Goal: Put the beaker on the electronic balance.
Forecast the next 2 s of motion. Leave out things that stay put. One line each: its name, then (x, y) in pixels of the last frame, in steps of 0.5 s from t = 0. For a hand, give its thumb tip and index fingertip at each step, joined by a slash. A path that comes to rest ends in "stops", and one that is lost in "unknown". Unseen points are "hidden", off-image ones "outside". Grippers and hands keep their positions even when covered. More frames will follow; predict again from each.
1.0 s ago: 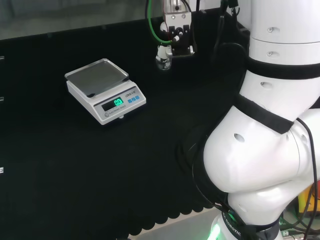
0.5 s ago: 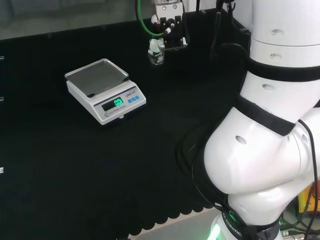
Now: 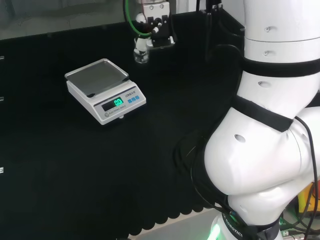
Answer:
clear glass beaker: (142, 51) (122, 49) (107, 57) (97, 65) (93, 71)
robot hand: (139, 53)/(142, 43) (121, 52)/(122, 41) (106, 59)/(106, 48) (96, 68)/(95, 56) (93, 74)/(91, 63)

